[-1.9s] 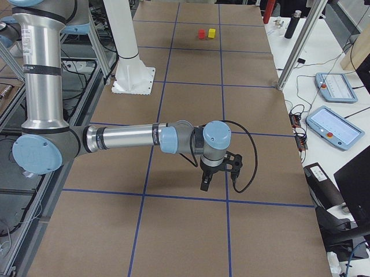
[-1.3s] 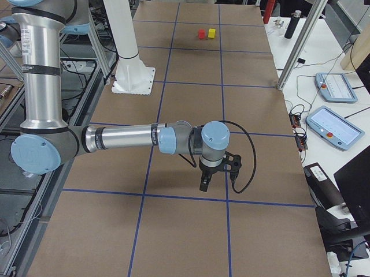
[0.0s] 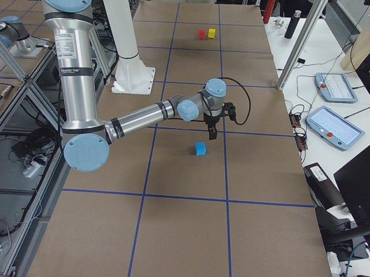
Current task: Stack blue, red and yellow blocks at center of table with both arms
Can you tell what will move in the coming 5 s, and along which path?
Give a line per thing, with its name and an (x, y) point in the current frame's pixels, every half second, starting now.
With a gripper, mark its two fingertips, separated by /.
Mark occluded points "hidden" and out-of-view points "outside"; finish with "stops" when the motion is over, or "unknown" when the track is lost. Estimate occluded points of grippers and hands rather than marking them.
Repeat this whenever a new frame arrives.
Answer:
blue block: (200, 148) (200, 148) (200, 148) (200, 148) (200, 148) (200, 148) (206, 138) (212, 127) (218, 112) (220, 83) (216, 82)
robot's right gripper: (208, 124)/(211, 139) (201, 132)/(205, 146) (198, 138)/(203, 151) (196, 139)/(200, 153) (195, 142)/(199, 155) (195, 142)/(200, 155) (197, 142)/(202, 155) (201, 140)/(204, 147) (217, 109)/(219, 116) (219, 80)/(220, 86) (211, 75)/(212, 80)

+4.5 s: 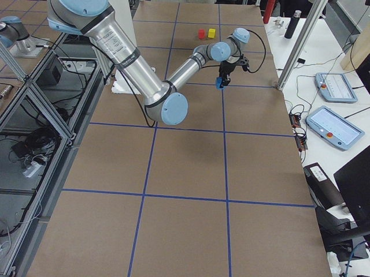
blue block: (221, 83) (217, 82) (213, 82) (209, 81) stops
robot's left gripper: outside outside outside outside outside outside (211, 2)/(211, 7) (203, 16)/(203, 22) (201, 24)/(202, 30) (201, 28)/(201, 33) (200, 30)/(201, 36)
robot's right gripper: (219, 82)/(221, 89) (212, 74)/(213, 80) (209, 78)/(209, 83) (208, 78)/(209, 84) (207, 78)/(207, 84) (213, 70)/(213, 79) (225, 65)/(224, 75) (227, 78)/(228, 90) (226, 83)/(228, 94) (226, 84)/(228, 95) (225, 85)/(226, 97)

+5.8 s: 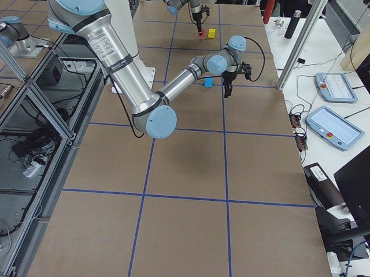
red block: (201, 33) (202, 38) (203, 43) (205, 53) (206, 63) (207, 72) (208, 73) stops
robot's left gripper: (200, 31)/(201, 34) (201, 27)/(201, 30) (203, 40)/(203, 45) (202, 55)/(203, 60) (205, 68)/(206, 73) (206, 70)/(206, 75) (207, 71)/(207, 76) (209, 72)/(209, 77) (209, 72)/(209, 77) (209, 71)/(209, 78) (211, 68)/(212, 76)
robot's right gripper: (224, 85)/(226, 97) (224, 84)/(226, 96) (224, 86)/(226, 98) (228, 94)/(230, 106) (234, 113)/(238, 127) (235, 119)/(238, 133) stops

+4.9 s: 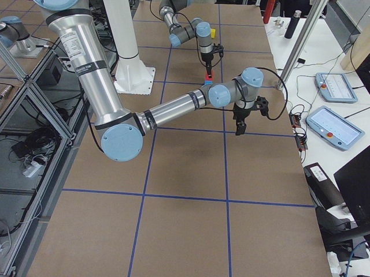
robot's left gripper: (210, 69)/(210, 77) (213, 55)/(213, 62) (215, 25)/(214, 32) (216, 13)/(214, 20) (217, 19)/(215, 25) (218, 23)/(215, 29) (218, 23)/(215, 29) (216, 26)/(214, 32) (213, 29)/(211, 35) stops

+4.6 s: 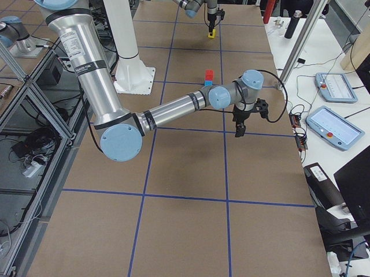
yellow block: (212, 33) (216, 30) (219, 29) (215, 44) (211, 59) (210, 65) (210, 66) (210, 67) stops
robot's left gripper: (213, 30)/(211, 35) (213, 29)/(212, 32) (218, 27)/(218, 31) (212, 44)/(212, 49) (210, 60)/(210, 65) (209, 63)/(209, 68) (210, 65)/(210, 69) stops

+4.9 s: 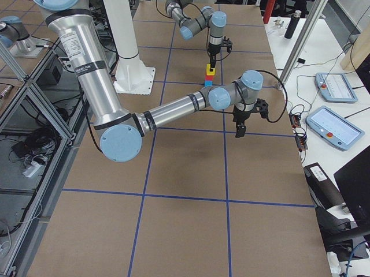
robot's left gripper: (211, 65)/(211, 71) (211, 62)/(212, 70) (214, 47)/(214, 53) (212, 20)/(210, 26) outside/(215, 1) stops
robot's right gripper: (235, 122)/(237, 136) (235, 122)/(237, 136) (237, 120)/(239, 135) (239, 122)/(242, 138) (232, 146)/(235, 164) (221, 155)/(222, 174) (216, 161)/(215, 181) (213, 164)/(211, 184) (212, 166)/(209, 186) (209, 169)/(206, 189) (202, 173)/(198, 193)

